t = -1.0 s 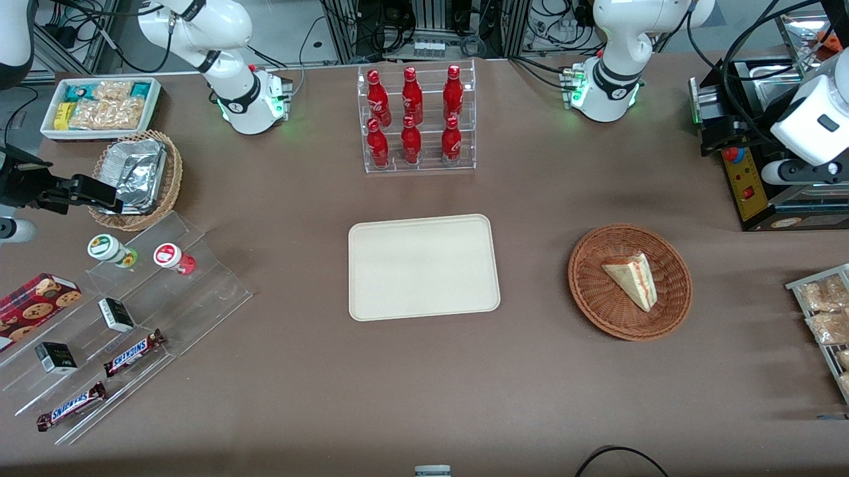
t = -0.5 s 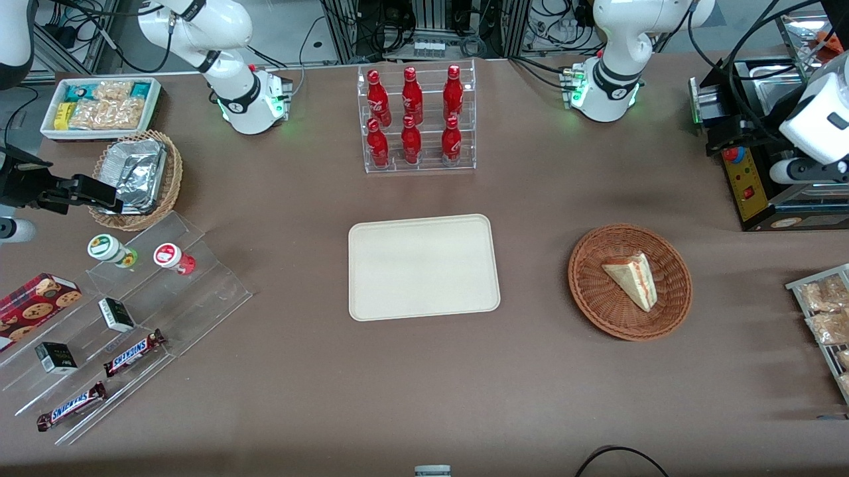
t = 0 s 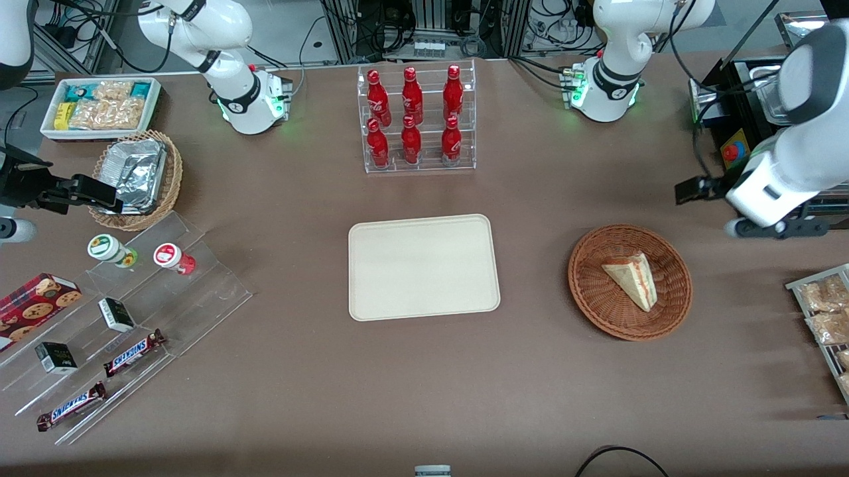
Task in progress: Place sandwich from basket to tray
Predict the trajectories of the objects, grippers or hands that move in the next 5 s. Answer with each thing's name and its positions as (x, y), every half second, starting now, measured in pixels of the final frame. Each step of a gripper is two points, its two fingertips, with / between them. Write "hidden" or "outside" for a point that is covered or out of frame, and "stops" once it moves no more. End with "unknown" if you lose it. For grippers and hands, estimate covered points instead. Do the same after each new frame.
triangular sandwich: (633, 280) (633, 280) (633, 280) (633, 280) (633, 280) (632, 279) (622, 276) (571, 271) (512, 268) (455, 265) (444, 264)
gripper: (679, 200)/(728, 199) (657, 234)/(700, 232) (646, 260)/(682, 244) (635, 269)/(665, 248) (629, 274)/(656, 253) (624, 274)/(644, 258) (621, 266)/(629, 260) (565, 254)/(571, 252) (500, 242)/(506, 241) (453, 247)/(459, 246) (440, 249)/(446, 248)

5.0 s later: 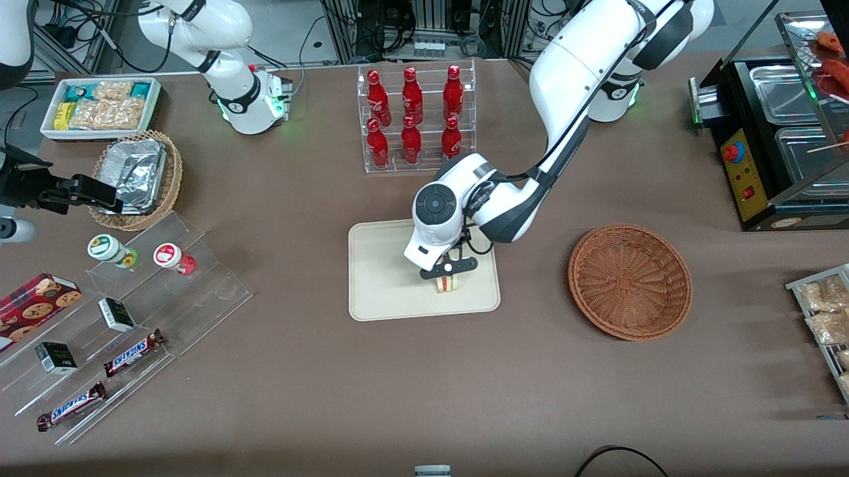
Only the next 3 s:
gripper: (440, 249)/(446, 248) (430, 250)/(447, 246) (420, 256)/(456, 248) (469, 278)/(508, 263) (539, 279)/(583, 269) (602, 244)/(651, 241) (666, 195)/(720, 195)

